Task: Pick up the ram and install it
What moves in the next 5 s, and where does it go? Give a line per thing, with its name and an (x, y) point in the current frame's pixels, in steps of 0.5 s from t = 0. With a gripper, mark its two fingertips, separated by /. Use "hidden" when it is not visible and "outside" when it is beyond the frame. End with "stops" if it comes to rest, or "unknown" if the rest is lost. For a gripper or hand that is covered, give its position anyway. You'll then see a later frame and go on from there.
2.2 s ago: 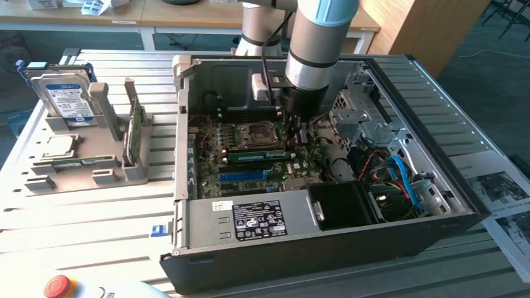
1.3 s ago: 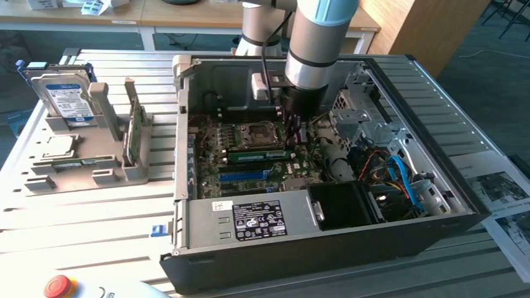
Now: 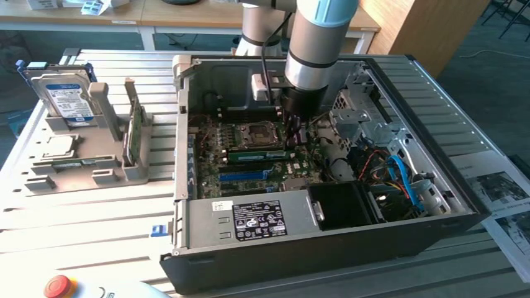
gripper: (288, 149)/(288, 149) (288, 149)/(288, 149) (288, 148)/(288, 148) (288, 147)/(288, 147) (288, 147)/(288, 147) (288, 147)/(288, 147) (287, 147)/(287, 147) (284, 147)/(284, 147) (281, 147)/(281, 147) (277, 147)/(277, 147) (273, 147)/(273, 147)

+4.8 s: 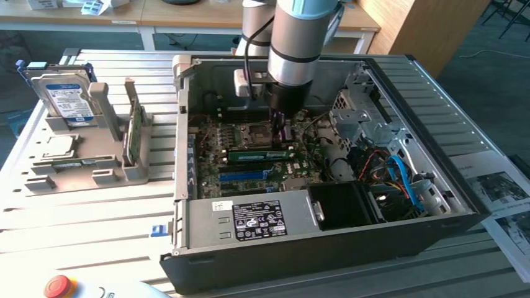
gripper: (275, 147)/(275, 147) (271, 147)/(271, 147) (267, 147)/(267, 147) (263, 147)/(263, 147) (260, 148)/(260, 148) (257, 148)/(257, 148) stops

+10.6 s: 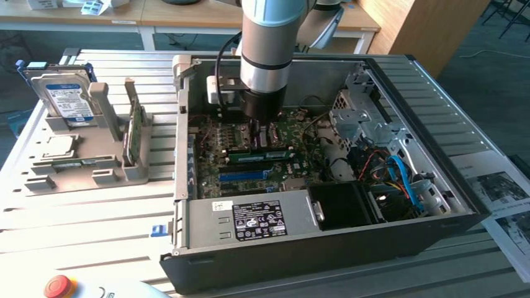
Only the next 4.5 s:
gripper: (254, 153)/(254, 153) (254, 153)/(254, 153) (255, 152)/(255, 152) (255, 152)/(255, 152) (255, 150)/(255, 150) (255, 149)/(255, 149) (255, 147)/(255, 147) (255, 145)/(255, 145) stops

